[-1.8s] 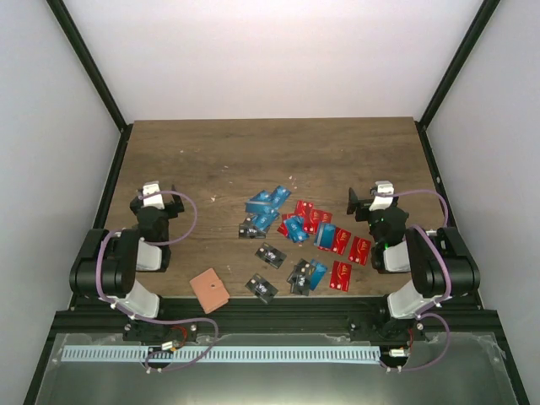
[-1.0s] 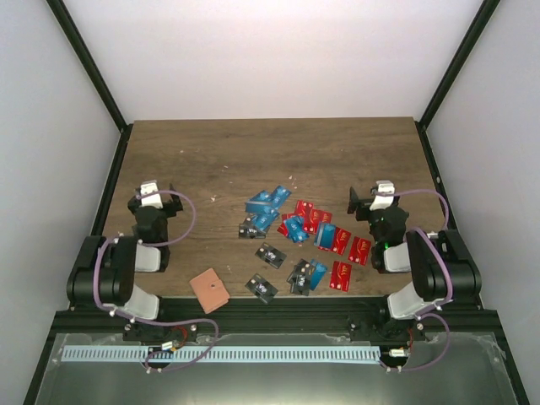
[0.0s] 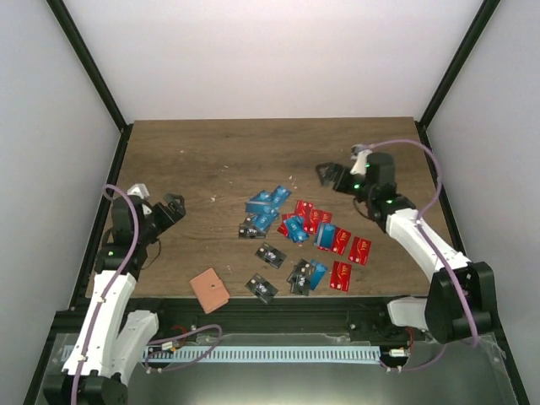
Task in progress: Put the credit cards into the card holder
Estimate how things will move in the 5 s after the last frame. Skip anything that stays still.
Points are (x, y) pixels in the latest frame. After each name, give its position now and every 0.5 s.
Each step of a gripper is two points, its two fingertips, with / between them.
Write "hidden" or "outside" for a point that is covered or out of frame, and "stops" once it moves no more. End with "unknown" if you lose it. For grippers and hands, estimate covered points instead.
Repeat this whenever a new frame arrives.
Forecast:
salmon-pink card holder: (209, 290) (209, 290) (209, 290) (208, 290) (207, 290) (212, 280) (234, 266) stops
robot's left gripper: (160, 213)/(182, 197) (180, 256)/(199, 244) (183, 260)/(201, 247) (183, 259)/(201, 247) (183, 258)/(201, 246) (190, 253)/(206, 241) (204, 253)/(219, 244) (217, 264)/(229, 260) (222, 266)/(232, 263) (226, 264)/(231, 263) (227, 263)/(230, 262)
robot's right gripper: (316, 167)/(338, 173) (235, 268)/(255, 260) (222, 298)/(241, 293) (219, 300)/(232, 298) (221, 298)/(225, 298) (228, 286)/(228, 286) (249, 272)/(250, 272) (243, 265)/(253, 263) (236, 263)/(248, 259) (237, 263)/(247, 260) (243, 259)/(246, 258)

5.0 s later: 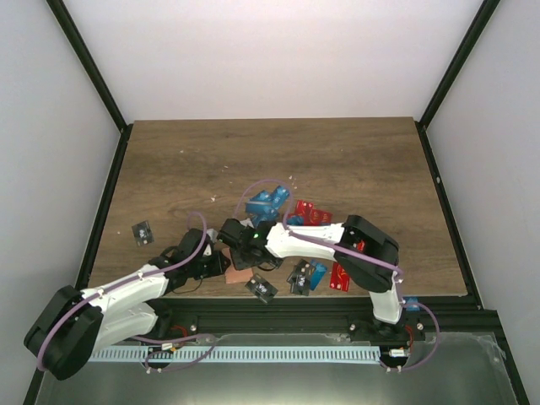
robot's left gripper: (227, 263)/(230, 262) (224, 259)/(230, 258) (221, 255)/(232, 253) (220, 259)/(228, 258) (220, 260)/(228, 259) (220, 260)/(227, 259) (221, 260)/(227, 259) (221, 259)/(227, 258) (221, 259)/(228, 258) (230, 254)/(236, 253) (213, 250)/(228, 247)
robot's right gripper: (244, 258)/(246, 258) (270, 259)/(279, 258) (240, 259)/(247, 257) (233, 265)/(240, 264) (246, 259)/(254, 258) (242, 263)/(250, 262) (242, 265)/(250, 265) (240, 266)/(248, 266) (239, 264)/(246, 264) (230, 255)/(238, 255) (222, 250)/(230, 249)

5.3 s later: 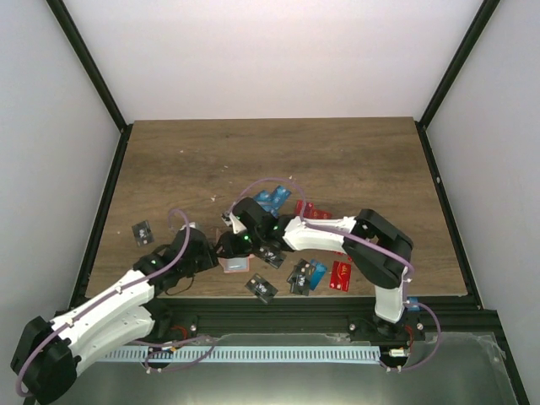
salmon-pink card holder: (234, 254) (220, 256) (213, 257) (210, 258) (212, 258) (214, 258) stops
robot's left gripper: (203, 256)/(218, 251) (183, 261)/(200, 254) (171, 265)/(189, 256) (156, 265)/(180, 254) (159, 265)/(176, 257) (192, 259)/(204, 253) (213, 244)/(221, 241) (207, 246)/(214, 243) (203, 254)/(211, 250) stops
robot's right gripper: (213, 254)/(220, 254) (197, 257)/(205, 256) (187, 259)/(194, 259) (180, 258)/(186, 258) (175, 260)/(180, 260) (203, 253)/(212, 251) (227, 244)/(244, 241) (227, 248)/(243, 244) (220, 255)/(237, 250) (214, 256)/(231, 250) (230, 250)/(230, 250)

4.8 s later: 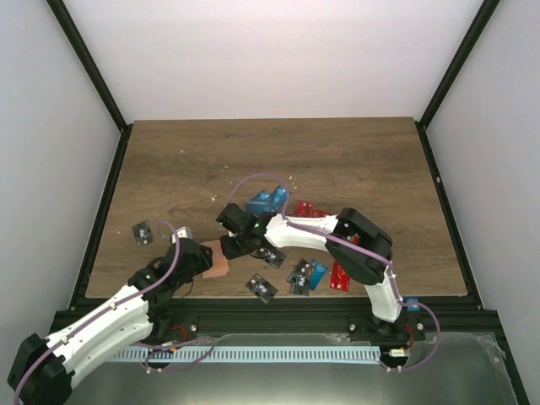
salmon-pink card holder: (214, 259) (227, 257) (242, 254) (247, 253) (247, 253) (248, 253) (249, 252) (249, 251) (248, 251) (246, 251) (240, 251)
robot's left gripper: (203, 253)/(211, 250) (210, 252)/(218, 249) (223, 252)/(230, 251) (226, 253)/(232, 252) (229, 252)/(235, 252) (230, 251)/(236, 251) (230, 251)/(236, 250) (231, 250)/(237, 249) (234, 246)/(239, 246) (220, 240)/(229, 238) (203, 249)/(211, 247)
robot's right gripper: (224, 252)/(231, 249) (249, 246)/(250, 246) (261, 241)/(269, 239) (248, 246)/(257, 245) (254, 260)/(264, 260) (249, 261)/(264, 261) (246, 258)/(263, 258) (244, 255)/(260, 254) (236, 247)/(251, 246) (222, 243)/(236, 243) (205, 251)/(216, 251)

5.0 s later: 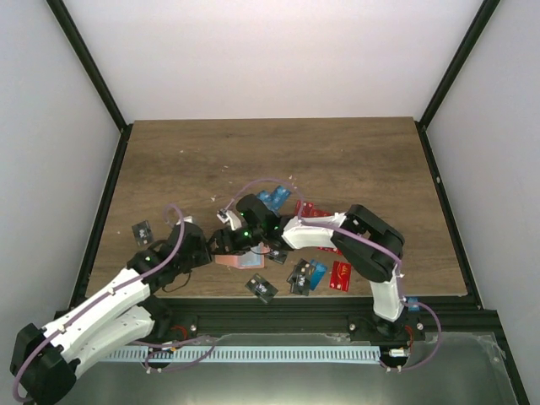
robot's left gripper: (203, 249)/(211, 247) (207, 252)/(212, 251) (215, 241)/(221, 239) (226, 247)/(231, 246) (226, 250)/(230, 249) (226, 250)/(230, 249) (226, 251)/(231, 250) (217, 250)/(222, 249) (224, 247)/(229, 246) stops
robot's right gripper: (205, 250)/(216, 251) (219, 254)/(221, 255) (227, 255)/(227, 255) (230, 245)/(238, 245) (246, 250)/(263, 250) (244, 248)/(261, 249) (229, 246)/(244, 246) (220, 249)/(234, 251) (228, 250)/(241, 252) (237, 262)/(251, 262) (258, 277)/(273, 280)

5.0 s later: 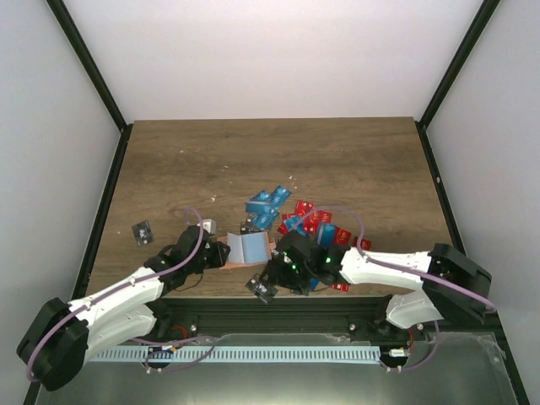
black VIP credit card: (262, 288) (262, 288) (262, 288) (259, 286) (261, 280) (267, 244) (277, 208) (281, 193) (278, 190) (275, 192) (272, 198)
robot's left gripper: (225, 249)/(229, 248) (224, 250)/(228, 249) (223, 250)/(227, 249) (222, 251)/(227, 251) (221, 251)/(227, 250) (220, 234)/(236, 232) (246, 209)/(254, 210) (267, 203)/(267, 205) (271, 202)/(270, 204) (271, 202)/(271, 202) (267, 213)/(267, 213)
robot's right gripper: (260, 280)/(275, 283) (261, 301)/(275, 306) (260, 297)/(272, 303) (262, 298)/(264, 299) (264, 292)/(264, 292) (270, 254)/(270, 254) (278, 224)/(278, 224) (283, 208)/(283, 208) (278, 208)/(278, 208) (276, 210)/(276, 210) (280, 214)/(286, 216)

